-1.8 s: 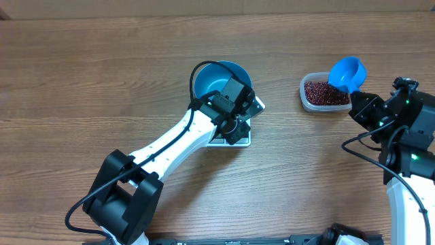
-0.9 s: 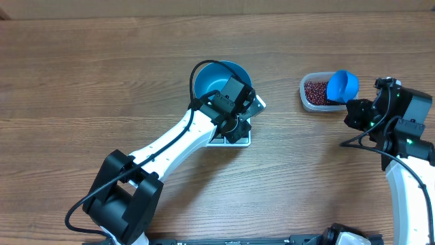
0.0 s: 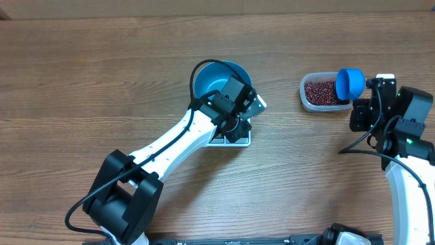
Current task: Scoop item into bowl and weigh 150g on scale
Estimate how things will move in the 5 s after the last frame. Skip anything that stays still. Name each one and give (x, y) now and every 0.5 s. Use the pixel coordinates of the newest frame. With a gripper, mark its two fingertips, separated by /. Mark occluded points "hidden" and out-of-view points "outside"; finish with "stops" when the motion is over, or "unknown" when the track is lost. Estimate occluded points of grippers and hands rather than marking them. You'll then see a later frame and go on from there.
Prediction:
blue scoop: (350, 86) (346, 87) (341, 88) (337, 88) (333, 89) (330, 89) (329, 90) (327, 90) (326, 91) (333, 91) (333, 92)
robot's right gripper: (356, 103)/(356, 103) (348, 104)/(348, 104) (343, 105)/(343, 104) (338, 109)/(339, 109) (334, 110)/(334, 110) (330, 108)/(330, 108) (329, 108)/(329, 108) (326, 110)/(326, 110) (323, 109)/(324, 109) (336, 109)/(336, 109) (335, 111)/(335, 111)

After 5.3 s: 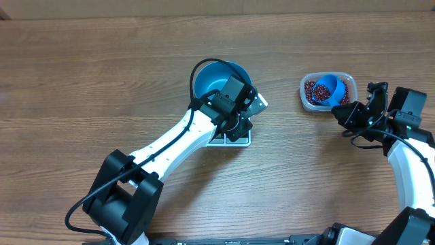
blue scoop: (330, 92) (333, 91) (336, 91) (337, 86) (334, 80) (336, 75) (337, 72) stops
robot's left gripper: (241, 121)/(241, 121) (241, 121)/(241, 121) (241, 121)/(241, 121) (241, 120)/(241, 120) (239, 123)/(239, 123) (238, 126)/(238, 126) (237, 126)/(237, 126) (235, 131)/(235, 131) (234, 132)/(234, 132) (233, 134)/(233, 135) (231, 135)/(231, 135)
robot's right gripper: (335, 110)/(335, 110) (338, 110)/(338, 110) (341, 108)/(341, 108) (342, 104)/(342, 104) (341, 101)/(341, 101) (345, 98)/(345, 98) stops

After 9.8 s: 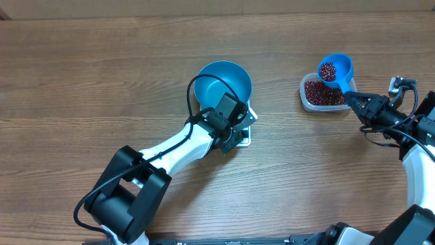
robot's left gripper: (231, 132)/(231, 132) (230, 133)/(230, 133) (230, 132)/(231, 133) (230, 132)/(230, 132) (231, 128)/(231, 129) (230, 127)/(231, 127) (230, 126)/(230, 126) (226, 119)/(226, 120) (206, 113)/(206, 113) (195, 108)/(195, 108) (183, 102)/(183, 102)

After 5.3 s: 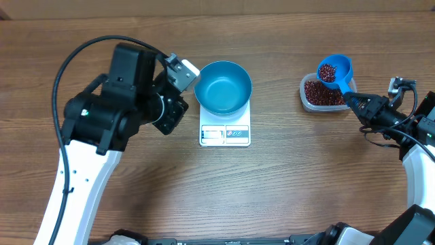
blue scoop: (336, 73) (336, 73) (336, 71) (337, 68) (338, 67) (338, 67) (338, 67) (330, 62) (303, 58) (273, 64) (244, 74)
robot's left gripper: (180, 101)/(180, 101) (157, 87)/(190, 114) (157, 87)/(190, 114) (157, 86)/(190, 114) (161, 79)/(193, 105) (167, 80)/(197, 103) stops
robot's right gripper: (345, 96)/(345, 96) (345, 96)/(345, 96) (345, 95)/(345, 95) (348, 91)/(348, 91) (348, 91)/(348, 91) (347, 91)/(347, 91) (347, 91)/(347, 91) (341, 89)/(341, 89) (317, 82)/(317, 82) (285, 88)/(285, 88) (262, 96)/(262, 96)

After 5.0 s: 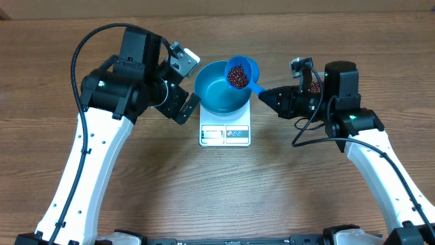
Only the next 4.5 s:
blue scoop: (244, 74) (239, 82) (238, 86) (238, 88) (237, 89) (237, 88) (236, 87) (234, 85) (233, 84) (231, 82)
robot's left gripper: (167, 80)/(196, 104) (164, 80)/(194, 104) (157, 104)/(186, 127) (166, 110)/(191, 135) (168, 119)/(191, 144) (173, 113)/(199, 137) (172, 107)/(201, 130) (166, 114)/(195, 138) stops
robot's right gripper: (262, 96)/(262, 96) (256, 102)/(256, 102) (255, 106)/(255, 106) (255, 107)/(255, 107) (254, 108)/(254, 108) (255, 108)/(255, 108) (254, 105)/(254, 105) (254, 104)/(254, 104) (253, 105)/(253, 105) (253, 100)/(253, 100)

